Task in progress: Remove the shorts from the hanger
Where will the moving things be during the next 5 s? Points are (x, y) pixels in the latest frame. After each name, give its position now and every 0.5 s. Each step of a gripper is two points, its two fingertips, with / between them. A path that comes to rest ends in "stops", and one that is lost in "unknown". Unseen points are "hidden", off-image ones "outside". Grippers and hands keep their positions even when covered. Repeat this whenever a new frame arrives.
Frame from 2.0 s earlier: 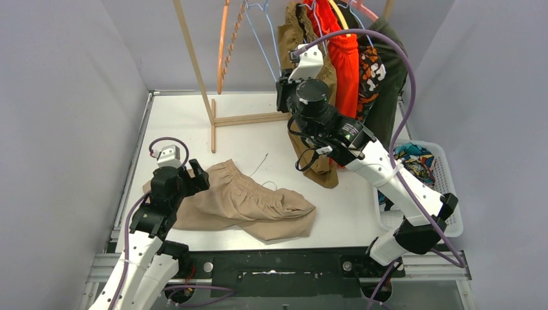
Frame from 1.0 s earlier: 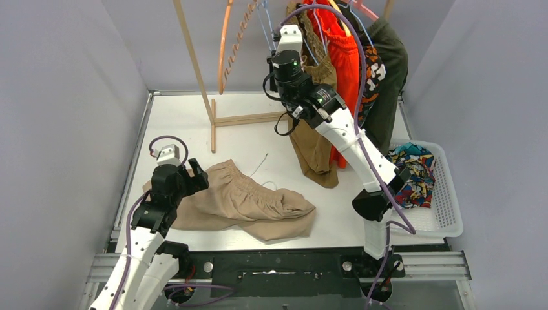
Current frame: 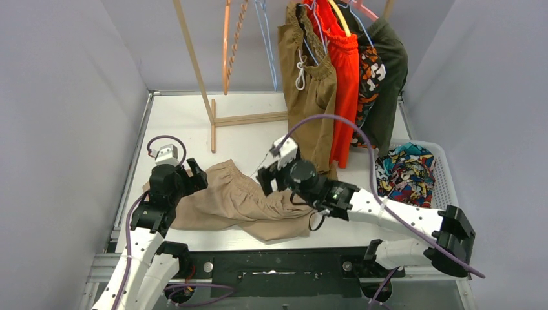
beige shorts: (237, 204) (237, 204) (240, 211) (253, 210) (286, 202) (288, 209) (286, 212) (285, 215) (307, 182) (351, 180) (403, 158)
robot's right gripper: (259, 174)/(279, 160) (248, 199)/(265, 182) (244, 210)/(263, 198) (270, 192)/(271, 191) (296, 170)/(297, 170) (268, 200)/(290, 197) (275, 200)/(299, 202) (276, 207)/(278, 207) (309, 173)/(311, 174) (357, 165)/(359, 166) (415, 140)/(418, 141)

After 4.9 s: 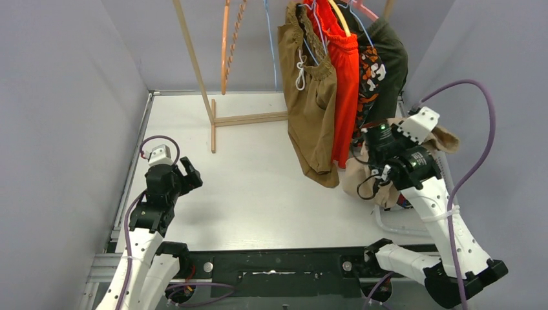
beige shorts: (395, 164) (436, 135) (405, 191) (417, 176) (409, 189) (407, 187) (408, 190) (412, 196) stops
robot's right gripper: (402, 145)/(404, 146) (444, 111)/(446, 112) (408, 180)/(410, 181) (426, 157)/(428, 158) (406, 184)/(408, 185) (405, 166)/(422, 179) (406, 143)/(420, 154) (402, 185)/(414, 195) (399, 188)/(408, 200) (412, 162)/(424, 178) (374, 131)/(392, 136)

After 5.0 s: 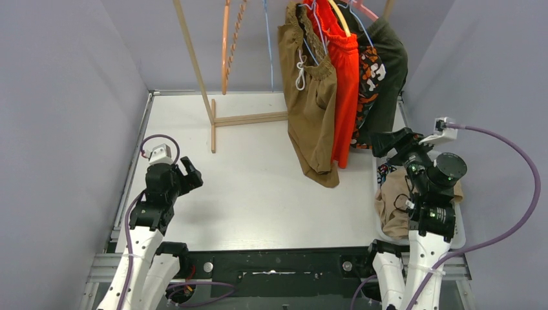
brown shorts with white drawstring: (309, 96) (309, 96) (309, 96) (309, 96) (309, 96) (309, 96) (308, 95) (306, 92) (304, 93) (300, 117) (296, 140)
light blue wire hanger: (313, 33) (313, 33) (313, 33) (313, 33) (313, 33) (313, 33) (313, 30) (312, 25) (311, 29) (304, 80) (297, 130)
robot's right gripper: (372, 131)/(390, 135) (340, 145)/(356, 140) (311, 149)/(336, 145) (316, 120)/(343, 120) (316, 85)/(342, 85) (312, 78)/(339, 77) (304, 72)/(322, 67) (312, 62)/(313, 62) (315, 52)/(316, 52) (321, 76)/(322, 76) (310, 162)/(311, 162)

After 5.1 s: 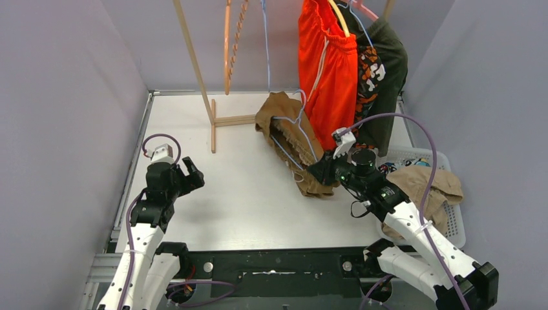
brown shorts with white drawstring: (295, 143) (279, 149) (261, 162) (254, 163) (254, 163) (253, 166) (251, 172) (249, 179) (250, 185) (251, 190) (250, 194)
light blue wire hanger: (296, 137) (272, 160) (243, 176) (236, 179) (236, 178) (235, 175) (233, 167) (231, 159) (232, 164) (233, 176) (233, 184)
robot's left gripper: (180, 180)/(201, 173) (186, 178)/(206, 173) (208, 162)/(224, 161) (220, 148)/(233, 151) (234, 155)/(239, 156) (232, 155)/(232, 155) (222, 130)/(223, 130) (228, 124)/(228, 124) (229, 157)/(229, 157) (225, 157)/(225, 157) (222, 159)/(222, 159)
robot's right gripper: (309, 167)/(310, 166) (294, 185)/(295, 185) (273, 197)/(273, 196) (263, 196)/(264, 196) (265, 199)/(265, 199) (267, 194)/(269, 191) (264, 172)/(265, 171) (271, 165)/(272, 164) (276, 179)/(289, 172) (283, 174)/(300, 163) (284, 173)/(285, 173)

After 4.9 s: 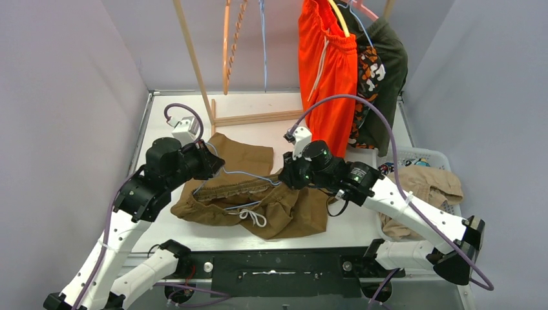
brown shorts with white drawstring: (251, 194) (249, 197) (247, 201) (244, 203) stops
light blue wire hanger: (233, 184) (235, 183) (238, 183) (237, 185) (236, 188) (235, 185) (247, 178) (266, 165) (282, 145) (306, 119) (303, 63)
robot's left gripper: (222, 160)/(223, 160) (217, 154)/(217, 154) (217, 155)/(217, 155) (222, 162)/(222, 162) (227, 165)/(227, 165) (226, 162)/(227, 162) (216, 167)/(233, 169) (204, 167)/(225, 169) (188, 177)/(209, 175) (185, 183)/(206, 178) (179, 183)/(199, 176)
robot's right gripper: (282, 175)/(283, 175) (301, 172)/(302, 171) (299, 176)/(310, 171) (294, 181)/(311, 169) (271, 198)/(281, 184) (277, 197)/(277, 197) (286, 195)/(287, 195) (298, 190)/(298, 189) (310, 176)/(310, 176) (320, 159)/(320, 159) (311, 110)/(311, 110)

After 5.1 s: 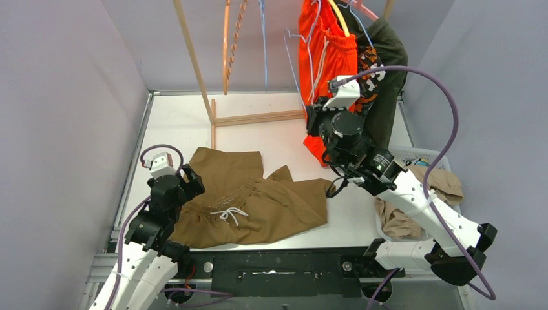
brown shorts with white drawstring: (242, 202) (242, 202) (242, 202) (242, 202) (242, 202) (242, 202) (242, 202) (251, 206) (265, 194) (276, 204) (280, 211)
light blue wire hanger: (302, 56) (296, 33) (289, 25) (277, 35) (271, 40) stops
robot's left gripper: (179, 183)/(198, 176) (179, 183)/(197, 176) (176, 185)/(195, 177) (177, 185)/(195, 177) (178, 185)/(196, 177) (175, 186)/(193, 177) (166, 189)/(184, 178) stops
robot's right gripper: (310, 106)/(310, 106) (299, 79)/(300, 79) (283, 72)/(283, 72) (276, 92)/(297, 85) (285, 137)/(310, 130) (245, 210)/(252, 187) (226, 215)/(229, 191) (240, 210)/(241, 207) (258, 179)/(258, 178) (274, 176)/(275, 175) (282, 208)/(302, 206)

